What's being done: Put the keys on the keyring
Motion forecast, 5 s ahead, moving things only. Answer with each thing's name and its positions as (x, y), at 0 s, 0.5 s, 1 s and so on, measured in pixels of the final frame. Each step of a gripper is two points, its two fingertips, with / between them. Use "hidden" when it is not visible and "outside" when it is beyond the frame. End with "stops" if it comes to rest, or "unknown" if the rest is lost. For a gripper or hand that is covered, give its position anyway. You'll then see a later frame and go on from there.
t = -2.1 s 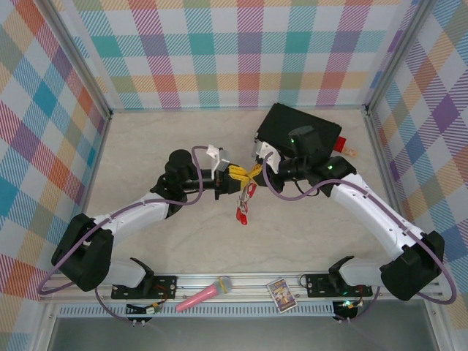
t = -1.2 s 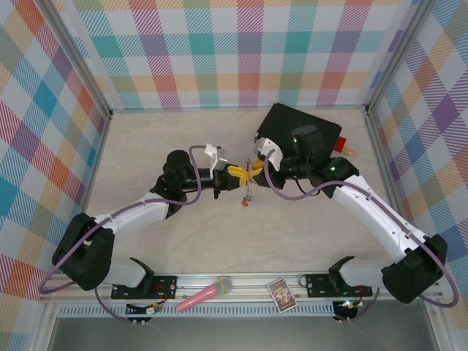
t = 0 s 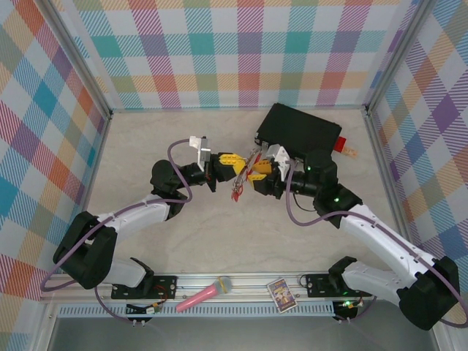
robot's right gripper: (248, 177)/(252, 169) (250, 180)/(256, 170) (244, 179)/(250, 171) (248, 172)/(253, 165) (247, 169)/(251, 165) (249, 171)/(254, 165) (245, 177)/(252, 167) (243, 179)/(248, 170) (244, 174)/(244, 173) (249, 174)/(249, 173) (254, 167)/(254, 167)

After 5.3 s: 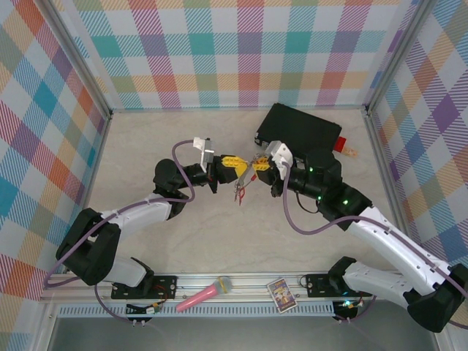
metal keyring with red grip: (249, 170) (250, 171) (251, 171) (252, 171) (249, 167) (250, 167) (236, 159) (222, 150) (217, 151) (222, 160) (231, 170)
robot's left gripper: (246, 165)/(246, 165) (248, 164)/(248, 164) (249, 167)/(249, 167) (249, 167)/(249, 167) (245, 160)/(248, 171) (233, 149)/(243, 170) (206, 145)/(225, 162) (187, 148)/(208, 163) (178, 151)/(201, 165) stops
robot's right gripper: (254, 165)/(254, 165) (254, 164)/(254, 163) (255, 165)/(256, 165) (254, 165)/(255, 165) (256, 159)/(256, 159) (258, 160)/(259, 159) (243, 163)/(243, 162) (220, 148)/(221, 148) (210, 149)/(211, 149) (219, 162)/(219, 161) (228, 170)/(228, 169)

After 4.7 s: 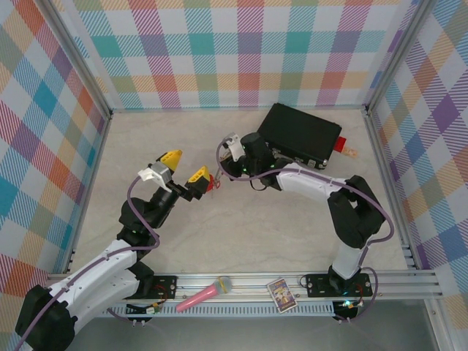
metal keyring with red grip: (225, 163) (235, 174) (240, 185) (242, 191) (245, 195) stops
robot's left gripper: (181, 151)/(204, 165) (181, 152)/(205, 165) (182, 152)/(205, 165) (183, 152)/(206, 165) (183, 152)/(207, 166) (183, 153)/(207, 167) (183, 153)/(207, 167) (188, 156)/(211, 167) (192, 163)/(215, 170) (190, 161)/(214, 165) (189, 161)/(212, 166)
robot's right gripper: (222, 163)/(223, 162) (232, 173)/(232, 173) (241, 184)/(242, 184) (252, 196)/(253, 195) (260, 209)/(261, 208) (263, 220)/(266, 219) (267, 214)/(276, 212) (275, 204)/(287, 202) (273, 208)/(296, 205) (253, 217)/(271, 213) (241, 222)/(257, 217)

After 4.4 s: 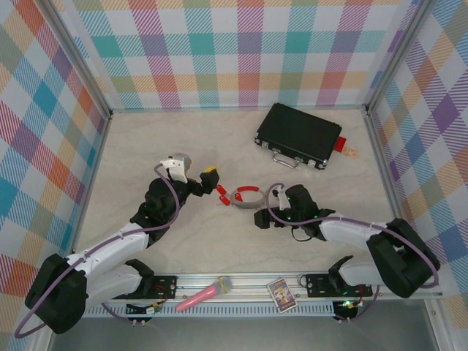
key with red tag: hidden hidden hidden (252, 219) (252, 219) (252, 219) (252, 219) (252, 219) hidden hidden (269, 218)
robot's left gripper: (190, 161)/(214, 165) (190, 161)/(213, 166) (188, 163)/(211, 168) (187, 164)/(210, 169) (173, 170)/(200, 169) (154, 177)/(181, 172) (164, 175)/(189, 172) (195, 175)/(216, 178) (197, 179)/(218, 183) (206, 183)/(224, 188) (234, 193)/(246, 200)
robot's right gripper: (256, 217)/(275, 213) (242, 220)/(258, 216) (244, 223)/(262, 218) (254, 218)/(274, 213) (270, 202)/(293, 200) (292, 185)/(317, 188) (287, 190)/(308, 193) (257, 217)/(271, 214) (250, 219)/(264, 215) (268, 218)/(274, 217) (278, 216)/(287, 216)

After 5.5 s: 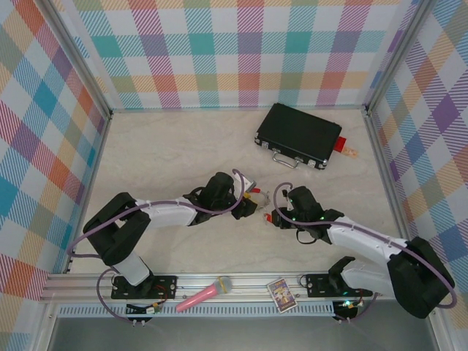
metal keyring with red grip: (250, 199) (250, 199) (250, 199) (251, 197) (253, 197) (253, 196) (253, 192) (254, 187) stops
key with red tag: (269, 218) (269, 218) (269, 215) (266, 205) (264, 202) (263, 199) (254, 191) (244, 183) (247, 186) stops
robot's left gripper: (250, 198)/(256, 204) (251, 199)/(257, 205) (250, 200)/(257, 205) (254, 196)/(259, 201) (256, 195)/(260, 198) (256, 190)/(260, 193) (240, 168)/(246, 174) (232, 167)/(239, 174) (236, 167)/(242, 172) (239, 179)/(244, 185) (234, 170)/(241, 180)
robot's right gripper: (273, 216)/(279, 216) (265, 213)/(270, 213) (265, 212)/(265, 212) (266, 202)/(266, 202) (267, 201)/(268, 201) (266, 199)/(266, 199) (255, 183)/(255, 183) (249, 173)/(249, 173) (248, 177)/(248, 177) stops

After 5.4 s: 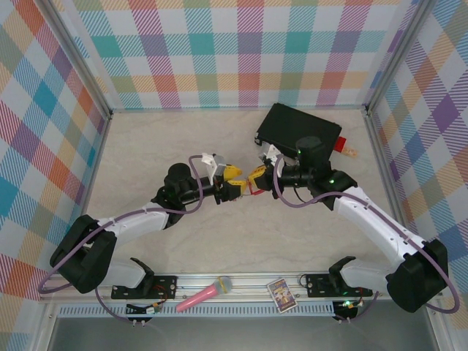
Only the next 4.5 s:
metal keyring with red grip: (251, 184) (250, 185) (254, 189) (253, 195) (253, 192) (253, 194) (251, 195) (250, 196) (249, 195) (248, 192)
robot's left gripper: (241, 172)/(246, 182) (240, 175)/(244, 184) (247, 186)/(250, 194) (242, 184)/(246, 193) (235, 176)/(241, 185) (243, 179)/(248, 190) (241, 188)/(246, 200) (251, 192)/(252, 194) (242, 188)/(243, 189) (245, 190)/(245, 191)
robot's right gripper: (250, 177)/(250, 177) (250, 179)/(250, 179) (249, 180)/(249, 180) (250, 183)/(250, 183) (249, 184)/(249, 184) (250, 185)/(250, 185) (251, 183)/(251, 183) (251, 184)/(251, 184) stops

